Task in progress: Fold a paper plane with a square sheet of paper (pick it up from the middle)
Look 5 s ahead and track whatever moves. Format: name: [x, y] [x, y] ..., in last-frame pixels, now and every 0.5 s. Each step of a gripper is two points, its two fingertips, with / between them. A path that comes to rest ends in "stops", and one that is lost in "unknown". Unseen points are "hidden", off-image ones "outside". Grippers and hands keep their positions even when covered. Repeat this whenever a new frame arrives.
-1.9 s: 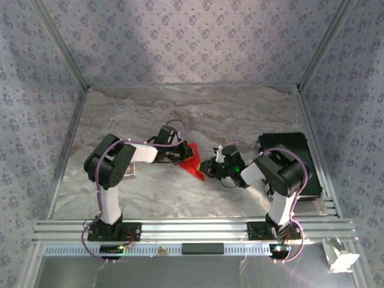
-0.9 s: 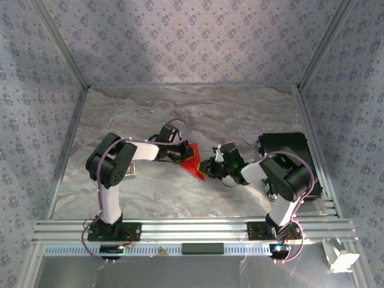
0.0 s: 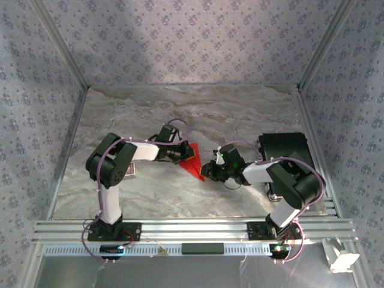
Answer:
robot's right gripper: [200, 173]/[202, 174] [202, 175]/[202, 175] [204, 178]/[204, 178] [204, 179]/[205, 180] [205, 180]/[206, 180] [205, 173]/[205, 173] [192, 169]/[193, 169] [196, 173]/[196, 173] [199, 175]/[199, 175] [204, 181]/[204, 181] [200, 171]/[200, 171]

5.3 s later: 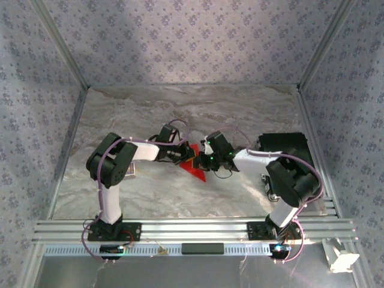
robot's left gripper: [195, 157]/[195, 157] [195, 157]/[195, 157] [194, 156]/[194, 156] [196, 162]/[196, 162] [196, 164]/[196, 164] [191, 155]/[191, 155] [180, 143]/[180, 143] [179, 139]/[179, 139] [193, 157]/[193, 157] stops

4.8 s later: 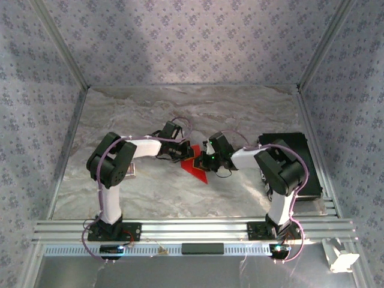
robot's right gripper: [194, 166]/[194, 166] [204, 179]/[204, 179] [208, 184]/[208, 184] [208, 179]/[209, 179] [206, 176]/[210, 179] [206, 178]/[210, 181] [205, 180]/[209, 183] [204, 178]/[207, 181] [202, 173]/[206, 176] [201, 171]/[204, 174] [202, 172]/[202, 172]

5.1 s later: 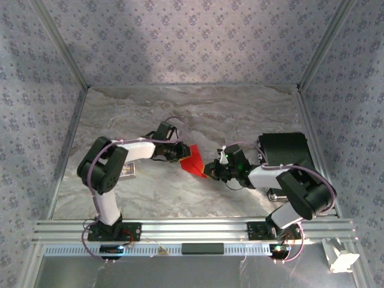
red folded paper: [192, 160] [200, 149] [209, 138] [206, 155] [203, 164] [201, 167] [202, 166] [202, 163] stops
robot's left gripper: [187, 157]/[190, 155] [175, 144]/[182, 142] [165, 143]/[176, 140] [155, 141]/[167, 136] [152, 143]/[164, 137] [160, 145]/[166, 141] [164, 145]/[169, 142] [165, 145]/[169, 143] [168, 148]/[171, 146] [195, 150]/[196, 149] [199, 155]/[200, 154]
robot's right gripper: [203, 171]/[203, 171] [210, 165]/[210, 165] [220, 160]/[220, 160] [216, 169]/[216, 169] [202, 181]/[207, 177] [206, 170]/[208, 169] [200, 175]/[201, 175] [199, 170]/[200, 170] [198, 165]/[200, 167] [216, 160]/[217, 162] [218, 163]/[220, 165]

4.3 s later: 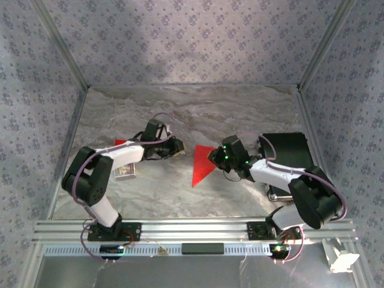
robot's left gripper: [182, 150]/[184, 149] [199, 153]/[200, 153] [198, 158]/[199, 158] [198, 158]/[198, 158] [198, 158]/[198, 158] [198, 158]/[198, 158] [198, 158]/[198, 158] [198, 158]/[198, 158] [198, 158]/[198, 158] [193, 157]/[198, 155] [194, 156]/[195, 155]
robot's right gripper: [210, 157]/[211, 158] [218, 163]/[220, 164] [216, 164]/[220, 167] [212, 165]/[216, 169] [210, 161]/[214, 165] [209, 161]/[212, 164] [209, 157]/[211, 159] [209, 156]/[211, 159] [209, 157]/[210, 158] [211, 154]/[211, 155] [210, 162]/[210, 162]

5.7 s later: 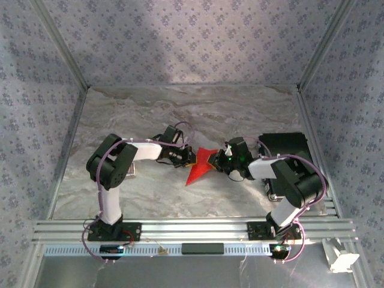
robot's left gripper: [196, 163]/[196, 163] [196, 163]/[196, 163] [192, 159]/[199, 158] [196, 171]/[205, 177] [193, 174]/[200, 180] [194, 175]/[198, 178] [193, 174]/[198, 178] [194, 175]/[196, 176] [196, 176]/[196, 176] stops
robot's right gripper: [208, 161]/[209, 162] [209, 161]/[210, 161] [209, 161]/[209, 162] [208, 159]/[208, 159] [208, 159]/[208, 159] [208, 159]/[208, 159] [208, 159]/[208, 159] [209, 159]/[209, 159] [209, 156]/[211, 158] [218, 154]/[222, 158] [219, 155]/[222, 158]

